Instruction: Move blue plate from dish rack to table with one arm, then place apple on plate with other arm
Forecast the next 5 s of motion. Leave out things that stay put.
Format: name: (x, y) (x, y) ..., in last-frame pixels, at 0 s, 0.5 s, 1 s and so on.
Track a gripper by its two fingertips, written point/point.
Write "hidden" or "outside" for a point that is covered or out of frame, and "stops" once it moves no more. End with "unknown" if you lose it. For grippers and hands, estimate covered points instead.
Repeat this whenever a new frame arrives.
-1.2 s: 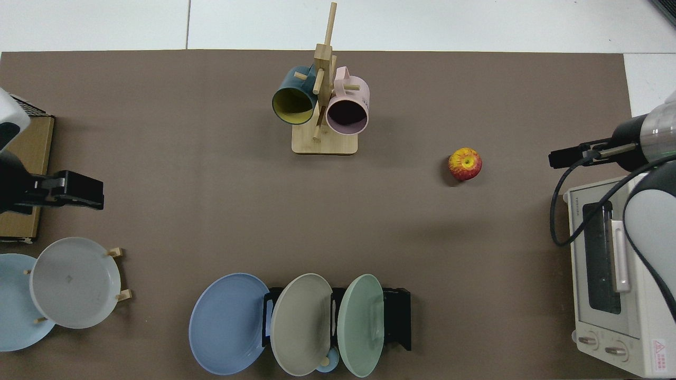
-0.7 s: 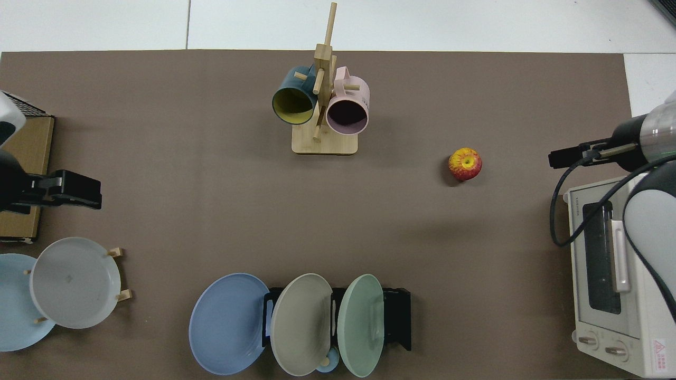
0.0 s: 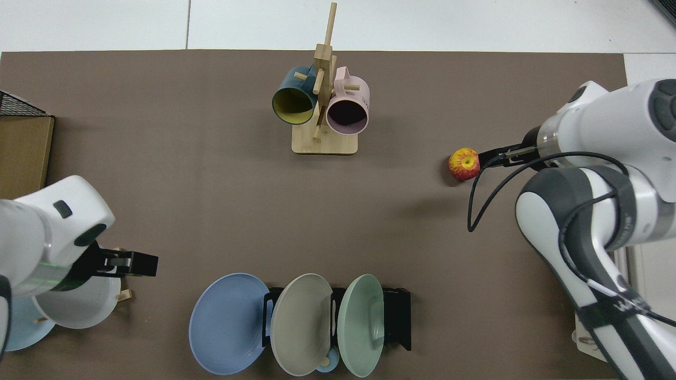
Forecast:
blue plate: (230, 323) (230, 323) (230, 323) (229, 323) (218, 320) (200, 292) (224, 226) (287, 200) (319, 199) (324, 201) (324, 203)
red and yellow apple: (465, 164) (465, 164) (465, 164) (465, 163) (471, 160) (487, 159) (487, 159) (487, 159) (487, 159) (473, 163) (443, 171)
robot's left gripper: (147, 268)/(89, 266) (195, 304)/(147, 300) (218, 315)/(175, 310) (211, 317)/(197, 315) (192, 318)/(187, 317) (156, 291)/(151, 290) (189, 221)/(185, 221) (260, 194)/(257, 195) (294, 196)/(283, 197) (287, 195)/(271, 195) (209, 180)/(173, 174)
robot's right gripper: (528, 157)/(485, 163) (493, 156)/(456, 162) (483, 164)/(448, 169) (475, 164)/(448, 169) (482, 159)/(453, 164) (501, 159)/(469, 164) (499, 161)/(467, 166) (499, 161)/(466, 166) (499, 161)/(466, 166) (494, 162)/(461, 167) (443, 178)/(409, 182)

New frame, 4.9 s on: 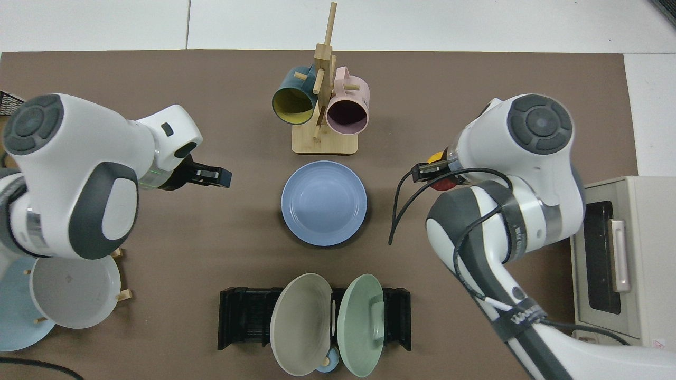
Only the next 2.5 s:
red and yellow apple: (443, 171) hidden hidden (328, 207) (342, 223) (344, 221)
robot's left gripper: (226, 182)/(200, 179) (179, 186)/(128, 177) (148, 188)/(91, 181) (132, 189)/(74, 184) (113, 190)/(54, 186) (109, 191)/(49, 188)
robot's right gripper: (457, 172)/(424, 177) (393, 198)/(359, 198) (349, 204)/(318, 202) (349, 205)/(311, 201) (405, 165)/(361, 163) (473, 138)/(428, 140)

